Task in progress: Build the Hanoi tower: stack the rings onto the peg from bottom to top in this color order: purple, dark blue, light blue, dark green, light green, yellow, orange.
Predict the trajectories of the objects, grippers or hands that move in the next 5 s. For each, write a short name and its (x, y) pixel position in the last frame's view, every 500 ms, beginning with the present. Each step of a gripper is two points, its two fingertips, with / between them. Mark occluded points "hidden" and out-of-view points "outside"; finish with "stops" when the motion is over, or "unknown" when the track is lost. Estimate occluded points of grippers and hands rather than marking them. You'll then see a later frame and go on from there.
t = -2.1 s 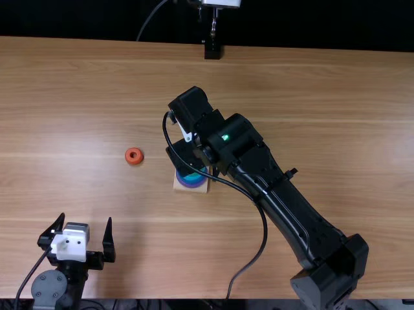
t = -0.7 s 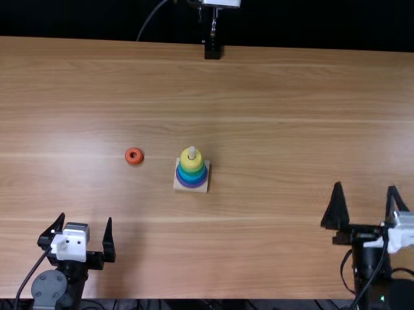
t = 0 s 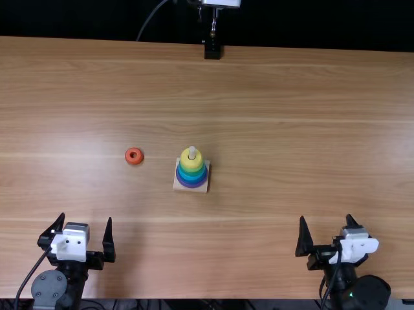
robot's left gripper: (67, 215)/(111, 219) (67, 215)/(111, 219) (67, 215)/(111, 219) (67, 215)/(111, 220) (56, 194)/(105, 200) (81, 125)/(125, 133) (109, 137)/(146, 144) (116, 153)/(151, 161) (115, 155)/(149, 164) (116, 155)/(150, 165) (124, 155)/(143, 161)

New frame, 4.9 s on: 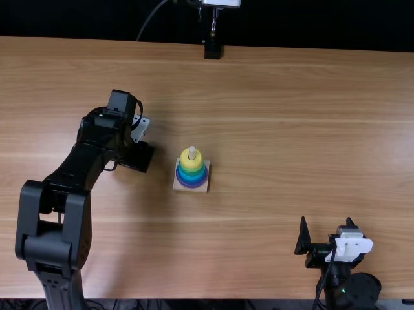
robot's left gripper: (120, 155)/(146, 163) (124, 150)/(140, 155) (116, 142)/(135, 148) (154, 137)/(174, 144) (172, 143)/(192, 150) (179, 139)/(199, 147) (182, 141)/(201, 148) (182, 141)/(201, 148) (182, 148)/(200, 156) (176, 159)/(202, 169) (160, 112)/(200, 125)

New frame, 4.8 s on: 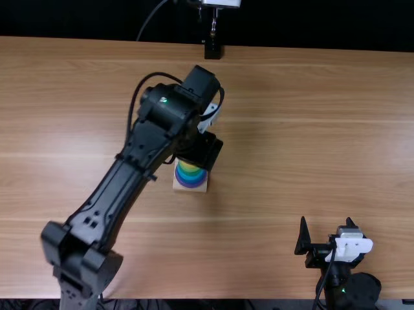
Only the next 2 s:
robot's left gripper: (177, 145)/(210, 158) (101, 110)/(149, 121) (76, 190)/(122, 199) (74, 216)/(117, 221) (73, 220)/(114, 222)

